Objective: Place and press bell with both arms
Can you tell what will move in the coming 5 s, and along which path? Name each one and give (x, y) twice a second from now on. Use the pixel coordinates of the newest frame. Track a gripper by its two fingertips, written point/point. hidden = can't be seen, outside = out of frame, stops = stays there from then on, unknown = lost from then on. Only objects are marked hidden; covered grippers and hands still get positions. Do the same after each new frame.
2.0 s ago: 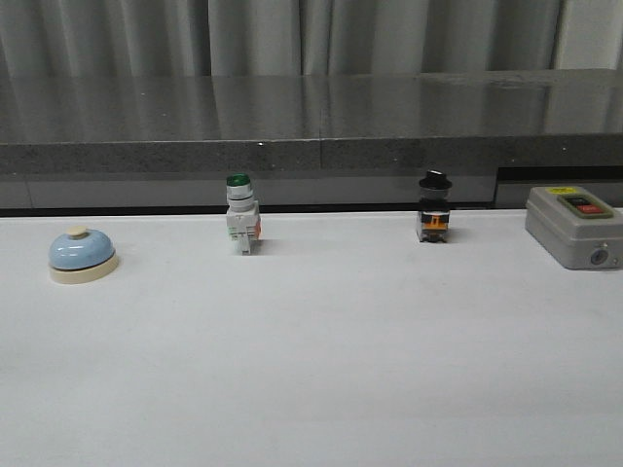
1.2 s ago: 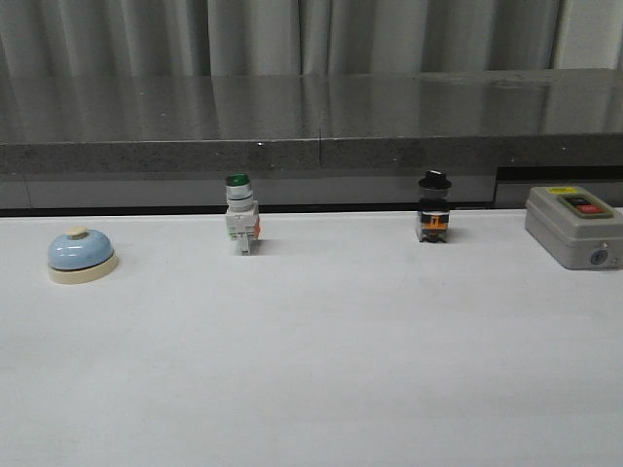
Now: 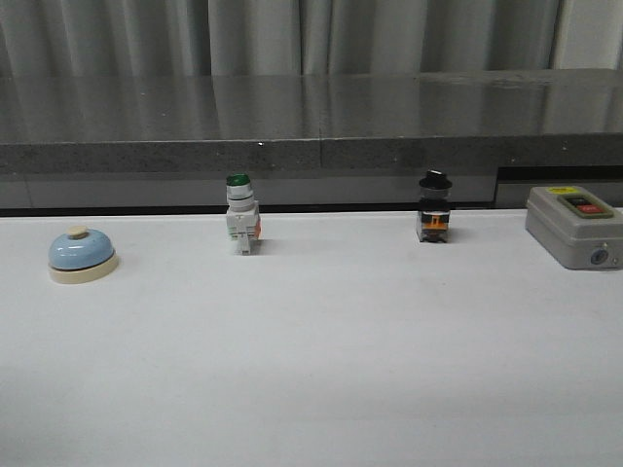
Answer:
blue bell with cream base: (83, 256) (83, 256) (83, 256) (83, 256) (82, 256) (78, 256) (76, 222) (169, 192) (279, 209) (321, 284) (330, 299)
robot's left gripper: outside outside outside/(48, 89) (50, 180)/(116, 180) (46, 235)/(110, 235) (51, 268)/(111, 269) (53, 261)/(98, 262) (151, 177)/(197, 180) (293, 221)/(341, 232) (316, 301)/(363, 318) (317, 306)/(372, 326)

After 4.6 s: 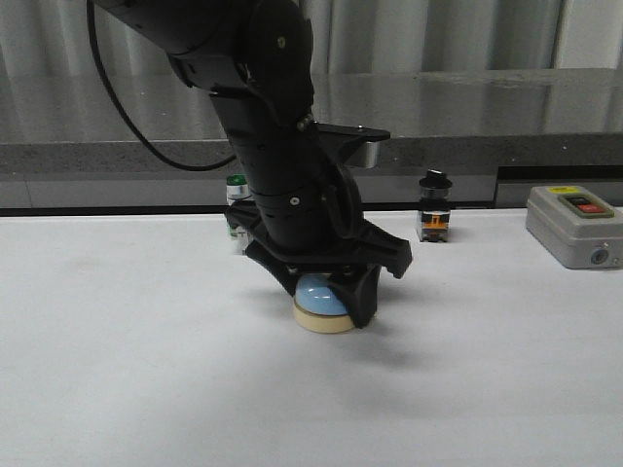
robot's left gripper: (316, 305)/(363, 322) (314, 305)/(379, 329) (313, 271)/(388, 294) (227, 128)/(301, 130) (0, 99)/(83, 92) outside outside outside outside outside outside

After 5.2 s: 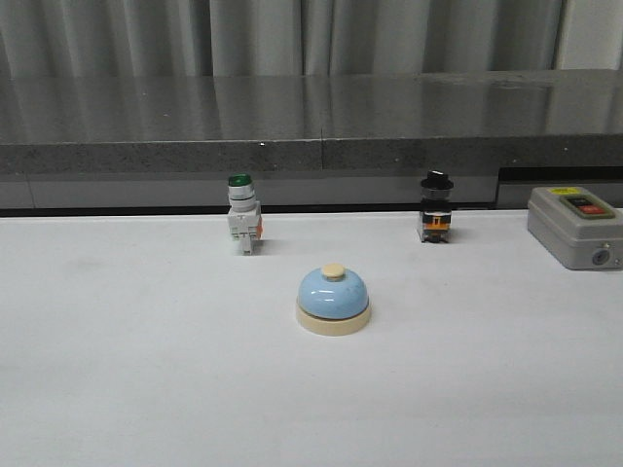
robot's right gripper: outside outside outside outside outside outside outside (543, 152)/(543, 152) (381, 217)/(381, 217) (337, 244)/(337, 244) (333, 271)/(333, 271)

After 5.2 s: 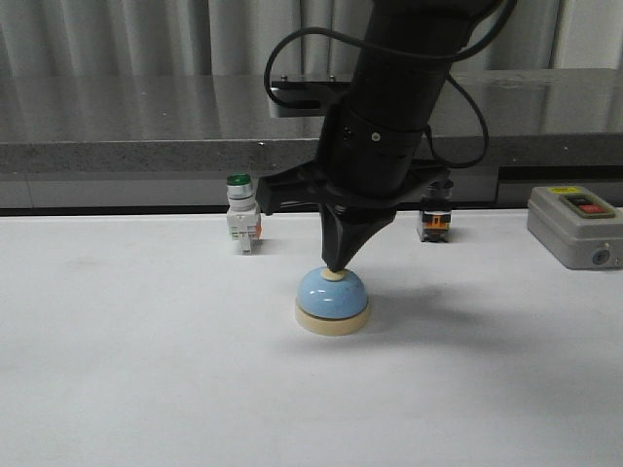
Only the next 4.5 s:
robot's right gripper: (331, 268)/(331, 268) (359, 154)/(359, 154) (576, 64)/(576, 64) outside outside outside outside outside outside outside

